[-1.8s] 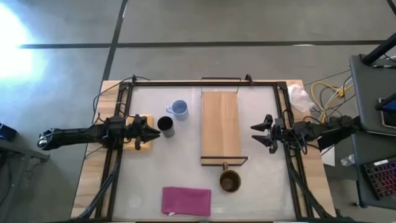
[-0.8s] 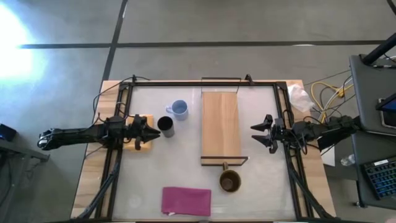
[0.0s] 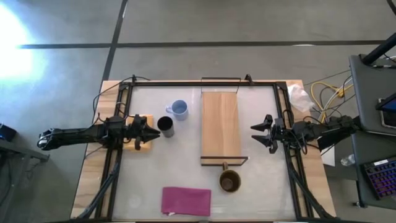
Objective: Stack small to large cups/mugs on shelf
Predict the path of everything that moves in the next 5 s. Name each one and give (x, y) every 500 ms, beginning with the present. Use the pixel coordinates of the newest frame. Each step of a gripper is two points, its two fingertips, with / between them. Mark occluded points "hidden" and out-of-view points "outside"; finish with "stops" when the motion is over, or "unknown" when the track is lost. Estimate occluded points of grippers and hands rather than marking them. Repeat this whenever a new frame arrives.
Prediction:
robot's right gripper: (252, 135)/(250, 128) (254, 132)/(252, 126) (274, 119)/(264, 117) (259, 100)/(253, 98) (236, 104)/(238, 96) (213, 132)/(214, 124) (190, 133)/(193, 126) (184, 116)/(190, 110) (175, 119)/(181, 114) (170, 120)/(176, 115) (167, 121)/(172, 116)

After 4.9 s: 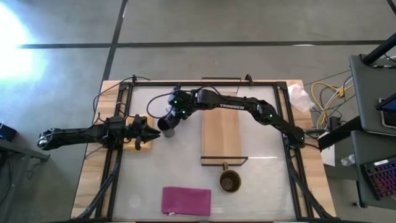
dark gray tumbler: (166, 126) (166, 126) (167, 127) (172, 126) (182, 122) (207, 103) (219, 91) (220, 97) (225, 97) (223, 92) (222, 93)
robot's right gripper: (168, 122)/(174, 117) (168, 124)/(173, 119) (169, 124)/(173, 121) (177, 125)/(177, 125) (185, 115)/(185, 115) (210, 96)/(210, 96) (224, 85)/(225, 85) (225, 89)/(225, 89) (230, 91)/(230, 91) (228, 87)/(228, 87) (227, 86)/(227, 86)

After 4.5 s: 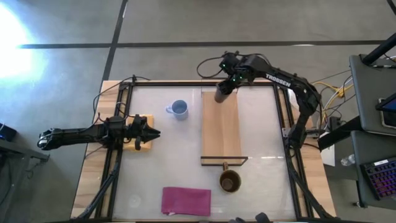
robot's right gripper: (228, 87)/(228, 87) (227, 86)/(227, 86) (224, 88)/(224, 88) (225, 89)/(225, 88) (223, 88)/(226, 86) (224, 86)/(227, 83) (236, 122)/(240, 118) (255, 163)/(261, 161) (240, 186)/(245, 185) (233, 189)/(238, 189) (234, 188)/(238, 188)

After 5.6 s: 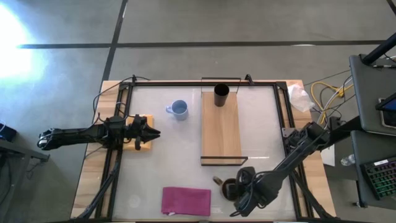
olive brown mug: (230, 189) (240, 187) (236, 155) (228, 121) (223, 113) (221, 114) (221, 113) (222, 112) stops
robot's right gripper: (242, 190)/(242, 190) (253, 189)/(253, 188) (249, 153)/(250, 153) (239, 113)/(239, 113) (232, 104)/(232, 104) (225, 107)/(225, 106) (229, 107)/(229, 106) (228, 108)/(229, 107) (227, 107)/(231, 104) (229, 105)/(232, 101) (201, 100)/(204, 96)

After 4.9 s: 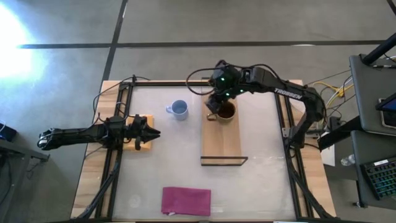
robot's left gripper: (161, 134)/(160, 136) (161, 134)/(160, 136) (156, 112)/(155, 112) (156, 107)/(155, 108) (169, 108)/(171, 111) (178, 97)/(179, 99) (178, 97)/(178, 100) (178, 101)/(178, 103) (177, 98)/(178, 101) stops
robot's right gripper: (206, 102)/(209, 98) (198, 98)/(201, 94) (201, 103)/(204, 99) (201, 101)/(205, 97) (219, 107)/(224, 103) (225, 123)/(231, 119) (227, 132)/(232, 127) stops

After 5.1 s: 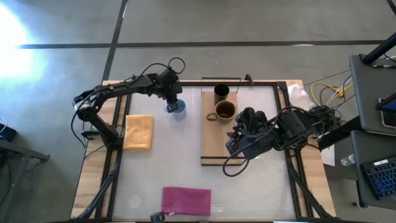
light blue mug: (177, 109) (177, 109) (177, 109) (177, 109) (176, 110) (184, 118) (203, 133) (219, 143) (222, 141) stops
robot's left gripper: (178, 95)/(179, 98) (179, 99)/(180, 102) (178, 95)/(179, 98) (178, 100)/(179, 103) (178, 101)/(178, 101) (184, 108)/(184, 108) (202, 126)/(202, 126) (223, 135)/(223, 135) (224, 128)/(224, 128) (224, 130)/(224, 130) (224, 131)/(224, 133)
robot's right gripper: (228, 133)/(233, 128) (232, 130)/(236, 125) (238, 123)/(243, 118) (239, 122)/(243, 118) (239, 123)/(243, 118) (245, 120)/(250, 117) (256, 126)/(262, 126) (250, 138)/(255, 136) (248, 147)/(251, 145) (247, 146)/(247, 145) (247, 145)/(247, 145)

